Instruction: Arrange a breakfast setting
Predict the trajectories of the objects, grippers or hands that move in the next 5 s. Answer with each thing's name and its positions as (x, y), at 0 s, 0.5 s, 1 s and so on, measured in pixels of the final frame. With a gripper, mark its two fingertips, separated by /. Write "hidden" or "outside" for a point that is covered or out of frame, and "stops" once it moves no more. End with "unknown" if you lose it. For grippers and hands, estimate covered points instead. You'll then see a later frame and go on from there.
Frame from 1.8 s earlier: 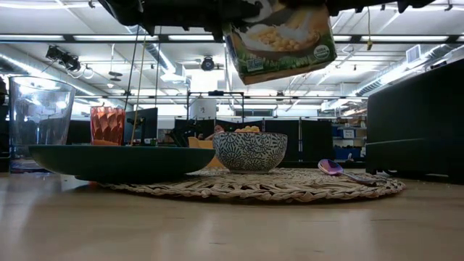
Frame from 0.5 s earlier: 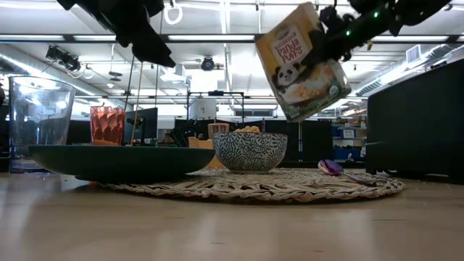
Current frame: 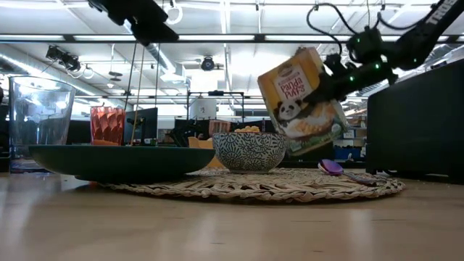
Panda Puffs cereal box: (303, 102) (306, 115) (315, 115) (322, 115) stops
robot's left gripper: (177, 38)/(166, 18) (178, 35)/(167, 14) (179, 37)/(169, 18) (179, 37)/(168, 19) (179, 37)/(167, 19) (169, 8)/outside (167, 80)/(148, 58) (196, 134)/(176, 125) (190, 154)/(177, 152) (190, 172)/(177, 171) (188, 173)/(180, 172)
robot's right gripper: (303, 98)/(304, 99) (307, 115)/(309, 116) (317, 100)/(325, 104) (329, 75)/(337, 82) (328, 43)/(335, 52) outside outside outside outside stops

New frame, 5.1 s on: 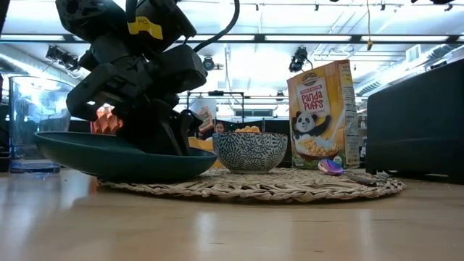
robot's left gripper: (188, 173)/(181, 172) (191, 167)/(187, 166) (203, 120)/(200, 119) (244, 113)/(245, 112) (238, 97)/(241, 93) (234, 88)/(241, 85) (249, 119)/(254, 117) (251, 130)/(254, 129) (251, 135)/(253, 134) (253, 128)/(253, 128) (236, 92)/(237, 92)

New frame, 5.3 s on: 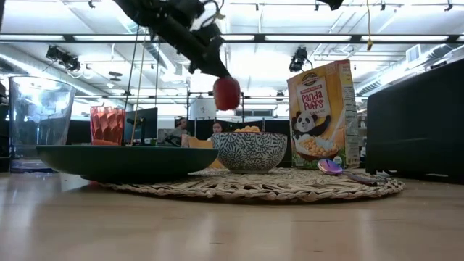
red apple: (227, 94) (220, 97) (207, 120) (196, 140) (195, 147) stops
robot's left gripper: (229, 76)/(230, 76) (222, 75)/(223, 75) (211, 102)/(211, 102) (203, 115)/(203, 114) (203, 127)/(203, 127) (200, 126)/(204, 125) (199, 102)/(204, 98) (164, 79)/(170, 77) (122, 93)/(132, 95) (114, 113)/(124, 116) (117, 116)/(118, 117)

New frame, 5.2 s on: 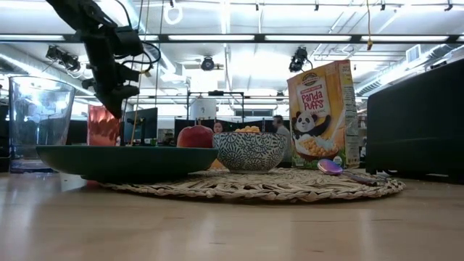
red translucent cup: (103, 136) (107, 116) (142, 68) (180, 34) (219, 32) (235, 38) (237, 44) (247, 55) (263, 89) (271, 89) (279, 76)
robot's left gripper: (118, 117)/(118, 117) (123, 97)/(123, 98) (149, 41)/(149, 41) outside outside outside outside outside outside outside outside
robot's right gripper: outside outside outside/(253, 11) (237, 2)/(244, 24) (236, 31)/(239, 51) (235, 63)/(240, 77) (239, 66)/(244, 77) (253, 83)/(260, 89) (267, 111)/(270, 112) (271, 114)/(273, 115) (262, 103)/(273, 106)

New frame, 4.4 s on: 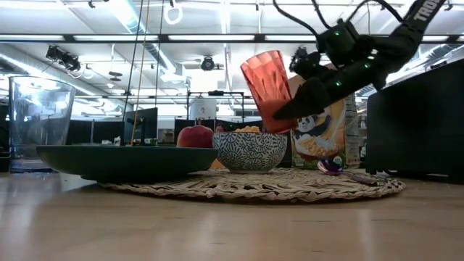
dark green plate: (128, 162) (128, 162) (128, 162) (128, 162) (128, 162) (128, 162) (125, 162) (117, 162) (109, 162) stops
red translucent cup: (270, 92) (278, 79) (286, 65) (284, 92) (281, 118) (282, 129) (282, 129) (279, 124) (276, 120) (265, 118) (253, 117)
robot's right gripper: (271, 116)/(273, 117) (263, 104)/(272, 107) (273, 89)/(293, 93) (260, 101)/(287, 108) (261, 138)/(288, 143) (267, 147)/(292, 150) (270, 149)/(295, 149) (263, 147)/(289, 148) (264, 142)/(285, 147) (255, 140)/(276, 145) (243, 133)/(259, 141)

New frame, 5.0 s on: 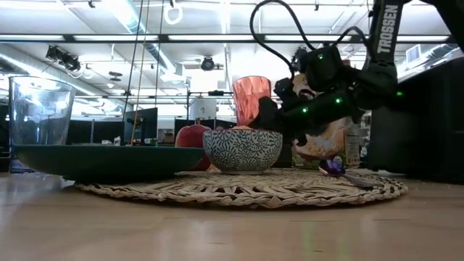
red translucent cup: (253, 117) (252, 126) (241, 122) (246, 93) (253, 95) (253, 92) (252, 91) (256, 82) (265, 89) (268, 107) (263, 119)
robot's left gripper: outside outside outside (198, 8)/outside (245, 49)/(244, 45) (253, 44)/(253, 40) (250, 66)/(251, 63) (253, 62)/(253, 61) (259, 75)/(259, 75) (262, 81)/(262, 81) (257, 95)/(256, 95)
robot's right gripper: (243, 133)/(259, 141) (244, 141)/(258, 147) (234, 139)/(246, 146) (239, 112)/(249, 118) (250, 116)/(261, 118) (253, 117)/(263, 119) (250, 111)/(261, 115) (252, 113)/(262, 116) (300, 97)/(306, 103) (319, 74)/(324, 82) (318, 83)/(323, 89)

